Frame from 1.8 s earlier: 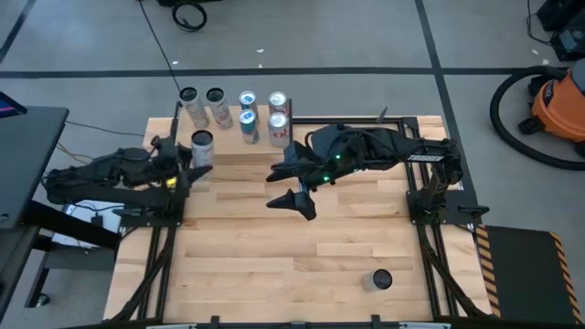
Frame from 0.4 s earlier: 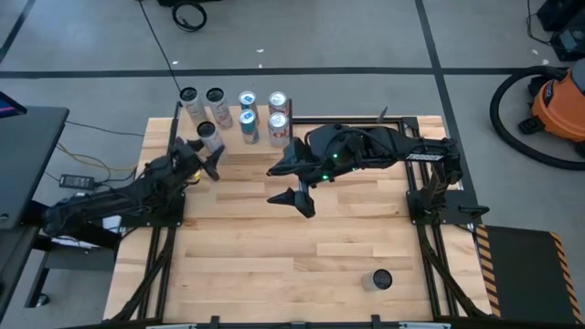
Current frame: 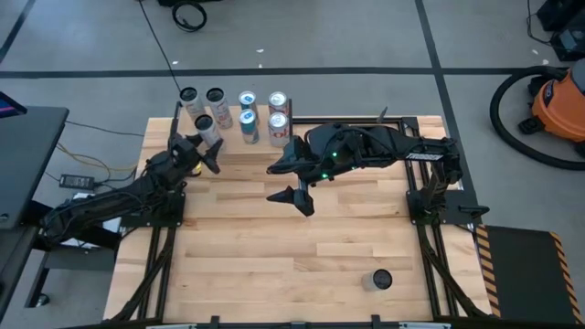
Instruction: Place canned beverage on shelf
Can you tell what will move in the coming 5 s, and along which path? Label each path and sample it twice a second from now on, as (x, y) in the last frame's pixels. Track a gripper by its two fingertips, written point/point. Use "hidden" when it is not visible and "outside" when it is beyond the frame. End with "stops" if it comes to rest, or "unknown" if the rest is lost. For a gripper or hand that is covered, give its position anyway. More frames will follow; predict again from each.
robot's left gripper: (211, 131)/(223, 139) (208, 126)/(220, 133) (208, 122)/(221, 132) (208, 116)/(223, 127) (199, 103)/(214, 114) (188, 111)/(203, 122) (191, 122)/(204, 136) (192, 128)/(205, 143) (201, 132)/(214, 145) (201, 129)/(213, 141) (204, 131)/(211, 139)
robot's right gripper: (268, 200)/(267, 175) (268, 201)/(267, 174) (268, 201)/(267, 175) (267, 198)/(267, 172) (269, 199)/(269, 172) (265, 190)/(267, 165) (248, 164)/(249, 138) (251, 143)/(252, 118) (250, 144)/(249, 119) (253, 147)/(253, 123) (252, 160)/(252, 137)

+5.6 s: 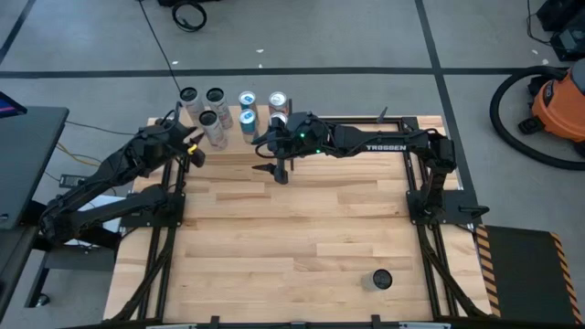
robot's left gripper: (199, 128)/(206, 134) (202, 131)/(209, 137) (205, 127)/(211, 133) (199, 121)/(206, 127) (197, 122)/(205, 127) (201, 124)/(208, 130) (199, 117)/(206, 123) (192, 118)/(199, 124) (197, 119)/(204, 125) (203, 119)/(210, 124) (195, 120)/(202, 125)
robot's right gripper: (252, 168)/(252, 145) (253, 170)/(252, 146) (253, 169)/(252, 146) (253, 170)/(253, 147) (248, 157)/(247, 132) (247, 130)/(247, 104) (243, 113)/(245, 88) (222, 116)/(220, 92) (222, 119)/(221, 98) (221, 125)/(220, 104) (223, 120)/(224, 99)

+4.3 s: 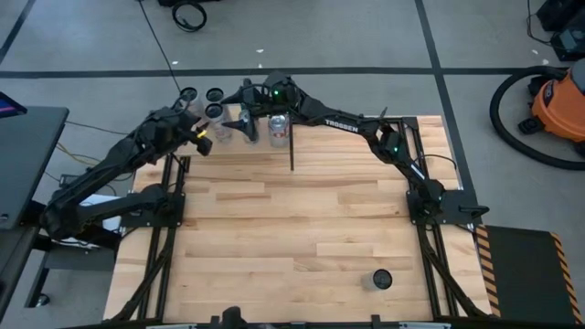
robot's left gripper: (201, 118)/(208, 123) (199, 121)/(206, 126) (195, 124)/(202, 130) (199, 129)/(204, 135) (207, 139)/(211, 145) (219, 158)/(219, 166) (222, 171)/(221, 180) (231, 182)/(229, 191) (235, 185)/(233, 194) stops
robot's right gripper: (222, 123)/(221, 102) (221, 122)/(221, 101) (234, 126)/(232, 103) (277, 138)/(278, 115) (309, 172)/(318, 151) (321, 218)/(333, 194) (335, 239)/(347, 215) (362, 242)/(376, 222) (386, 250)/(397, 228) (401, 274)/(406, 251) (396, 277)/(399, 256)

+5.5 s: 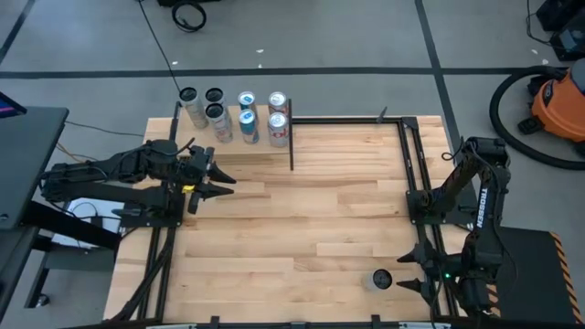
tall silver can with black top: (377, 281) (377, 281) (374, 281) (364, 274) (350, 258) (346, 256) (344, 256) (343, 255) (341, 254) (343, 257) (343, 259)
robot's right gripper: (398, 286)/(399, 264) (394, 298)/(390, 277) (379, 294)/(377, 272) (363, 289)/(363, 268) (347, 271)/(350, 254) (343, 268)/(346, 251) (342, 268)/(345, 251) (342, 267)/(344, 252) (340, 264)/(343, 250) (341, 268)/(344, 254) (343, 272)/(345, 254)

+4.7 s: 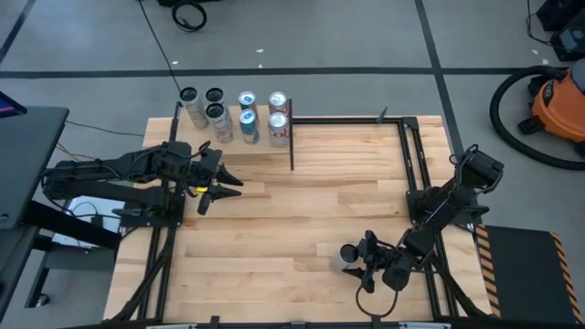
tall silver can with black top: (344, 259) (342, 259) (340, 259) (334, 253) (327, 245) (320, 235) (313, 223) (293, 208) (270, 201) (256, 195) (255, 194)
robot's left gripper: (244, 184)/(242, 193) (244, 184)/(242, 193) (244, 184)/(242, 193) (244, 184)/(242, 193) (244, 182)/(243, 190) (244, 181)/(243, 190) (241, 181)/(240, 196) (241, 177)/(239, 201) (240, 175)/(240, 198) (241, 174)/(241, 197) (247, 168)/(245, 192)
robot's right gripper: (343, 271)/(345, 254) (341, 271)/(344, 251) (334, 273)/(336, 250) (333, 268)/(334, 251) (321, 257)/(323, 242) (313, 247)/(314, 232) (308, 235)/(309, 220) (288, 218)/(288, 203) (267, 204)/(270, 188) (247, 207)/(249, 191) (247, 205)/(249, 189)

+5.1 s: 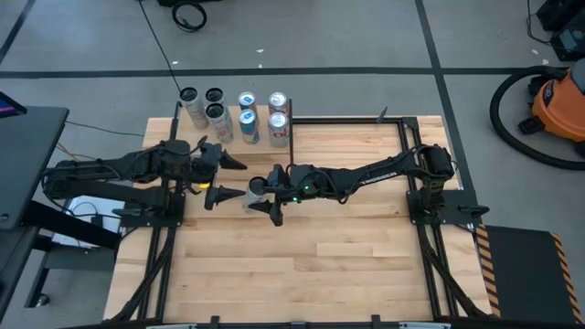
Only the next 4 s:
robot's left gripper: (248, 168)/(246, 192) (256, 172)/(254, 196) (259, 169)/(259, 193) (262, 181)/(262, 203) (263, 184)/(265, 205) (264, 186)/(266, 206) (265, 188)/(267, 204) (264, 189)/(266, 204) (256, 194)/(257, 209)
robot's right gripper: (248, 206)/(250, 190) (249, 209)/(251, 194) (251, 210)/(252, 195) (253, 212)/(254, 198) (254, 213)/(255, 198) stops

